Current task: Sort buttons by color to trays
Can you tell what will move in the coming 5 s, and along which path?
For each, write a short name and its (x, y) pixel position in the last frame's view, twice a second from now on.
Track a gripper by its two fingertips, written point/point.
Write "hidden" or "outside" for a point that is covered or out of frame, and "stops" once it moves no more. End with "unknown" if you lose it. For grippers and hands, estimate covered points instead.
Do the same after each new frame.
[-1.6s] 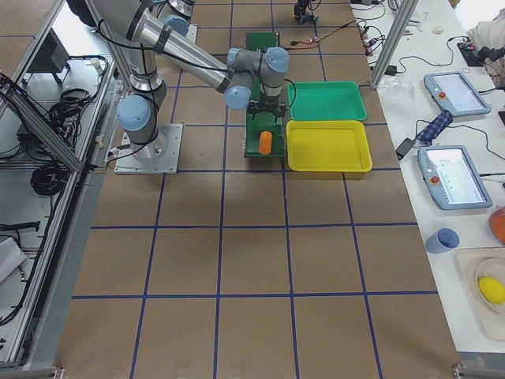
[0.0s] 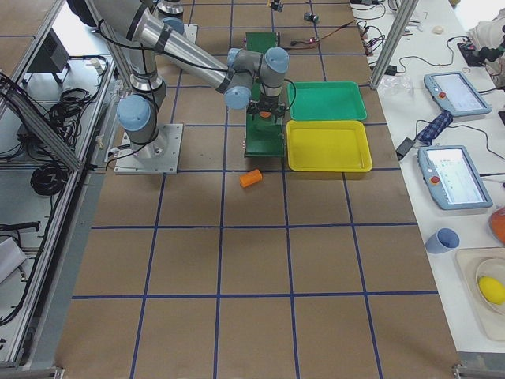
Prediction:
orange cylinder with white print: (265, 111) (265, 113) (266, 115) (266, 118) (266, 120) (267, 123) (265, 126) (264, 128) (263, 131) (263, 135) (263, 138)
yellow push button: (275, 6) (271, 17) (267, 28) (266, 33) (265, 36) (265, 39) (265, 41) (265, 44) (265, 46) (265, 48) (265, 50)
green push button: (311, 17) (311, 17) (311, 17) (311, 17) (311, 17) (311, 17) (311, 17) (311, 17) (311, 17) (307, 12) (304, 6)
robot's left gripper: (268, 15)/(268, 18) (266, 26)/(266, 29) (266, 30)/(266, 32) (265, 32)/(265, 35) (269, 21)/(269, 29) (287, 2)/(285, 10) outside/(300, 7) (312, 7)/(305, 15) (313, 12)/(306, 19) (311, 17)/(307, 21) (305, 11)/(304, 14)
robot's right gripper: (254, 119)/(274, 122) (254, 119)/(274, 122) (254, 119)/(274, 122) (254, 119)/(274, 122) (255, 118)/(275, 123) (255, 117)/(274, 123) (255, 116)/(273, 125) (256, 115)/(272, 126) (258, 112)/(271, 126) (261, 109)/(268, 125) (265, 107)/(266, 124)

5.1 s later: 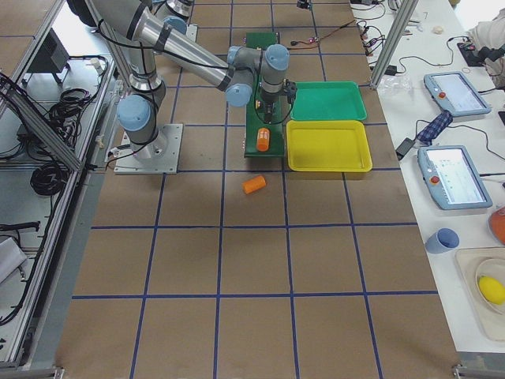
plain orange cylinder: (254, 185) (254, 185) (254, 185) (254, 185) (254, 185) (260, 204) (267, 231) (272, 247) (274, 257) (277, 266) (278, 269)
orange cylinder with white print: (263, 139) (263, 142) (263, 145) (263, 148) (262, 164) (253, 168) (243, 167) stops
yellow push button: (264, 104) (264, 107) (264, 109) (264, 112) (267, 113) (287, 117) (312, 122) (316, 132) stops
green push button: hidden hidden hidden hidden hidden hidden (267, 100) (267, 102) (267, 106) (267, 109) (267, 112)
green push button: (303, 5) (291, 12) (279, 19) (267, 26) (264, 32) (264, 35) (264, 36) (264, 38) hidden hidden hidden
robot's left gripper: (303, 8)/(301, 11) (282, 8)/(281, 10) (271, 24)/(271, 26) (264, 29)/(264, 32) (264, 28)/(263, 34) (267, 13)/(266, 22) outside outside outside outside outside
robot's right gripper: (266, 106)/(266, 123) (271, 100)/(269, 117) (270, 106)/(268, 122) (272, 110)/(270, 123) (279, 111)/(279, 118) (300, 112)/(300, 119) (319, 123)/(320, 130) (320, 116)/(322, 131) (302, 103)/(304, 119) (276, 92)/(278, 107) (268, 95)/(269, 109)

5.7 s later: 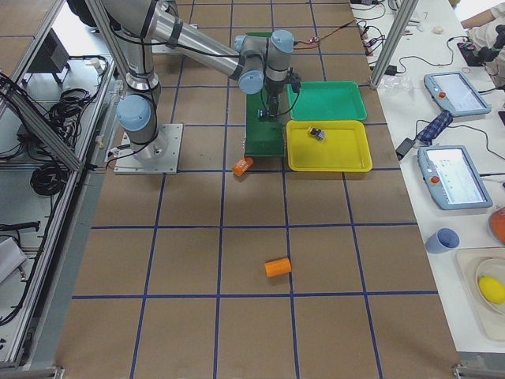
green push button: (267, 115) (282, 109) (297, 104) (306, 102) (308, 107) (311, 111) stops
yellow push button: hidden hidden hidden (266, 84) (266, 86) (266, 89) (266, 92) (266, 94) (266, 97) (266, 100) (266, 102)
robot's right gripper: (269, 108)/(270, 121) (271, 113)/(271, 119) (291, 101)/(291, 108) (313, 99)/(314, 105) (313, 98)/(316, 109) (300, 89)/(304, 104) (278, 101)/(282, 116) (275, 105)/(279, 121) (275, 105)/(279, 121) (274, 106)/(277, 122) (269, 106)/(272, 121)

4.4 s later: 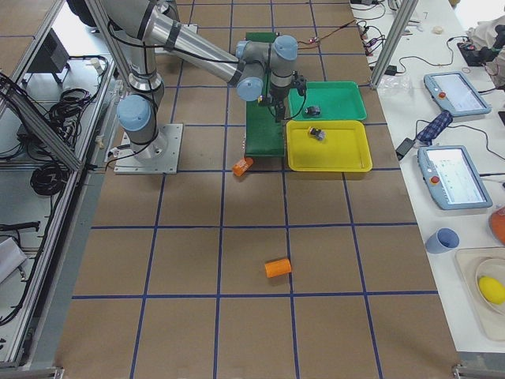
yellow push button: (266, 99) (266, 102) (267, 104) (267, 107) (267, 110) (267, 113) (267, 115) (267, 118) (288, 122) (312, 126) (315, 135)
robot's right gripper: (274, 106)/(278, 122) (269, 106)/(272, 121) (268, 106)/(271, 122) (268, 106)/(270, 121) (268, 106)/(270, 121) (268, 106)/(270, 122) (268, 108)/(270, 123) (269, 112)/(270, 125) (281, 115)/(282, 120) (314, 122)/(316, 127) (317, 129)/(320, 136)

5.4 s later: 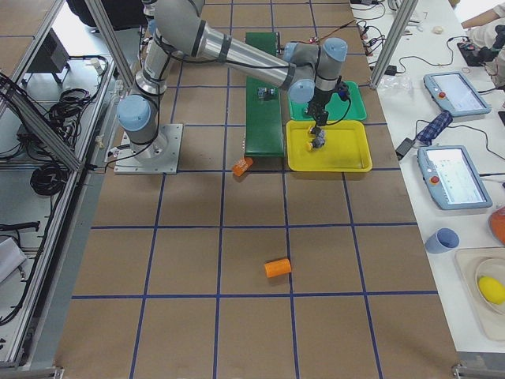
green push button: (266, 94) (266, 97) (266, 100) (266, 102) (266, 105) (267, 107) (269, 109) (270, 111) (283, 107) (304, 97) (313, 97)
robot's right gripper: (309, 115)/(316, 129) (287, 95)/(292, 110) (273, 103)/(276, 117) (269, 99)/(272, 114) (267, 98)/(270, 113) (265, 100)/(268, 115) (261, 105)/(264, 119) (264, 111)/(265, 116) (283, 104)/(284, 110) (307, 96)/(309, 101) (309, 94)/(313, 102)

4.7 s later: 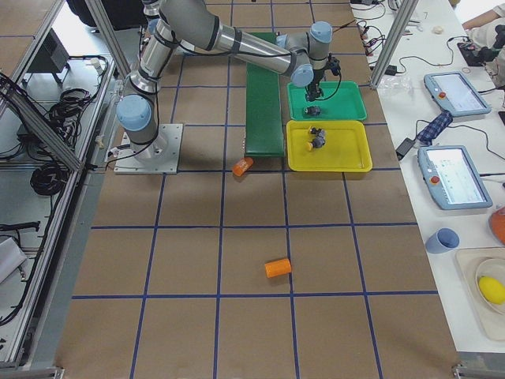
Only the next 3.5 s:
robot's right gripper: (309, 96)/(311, 101) (308, 88)/(313, 100) (291, 66)/(297, 80) (268, 61)/(271, 76) (271, 56)/(274, 72) stops

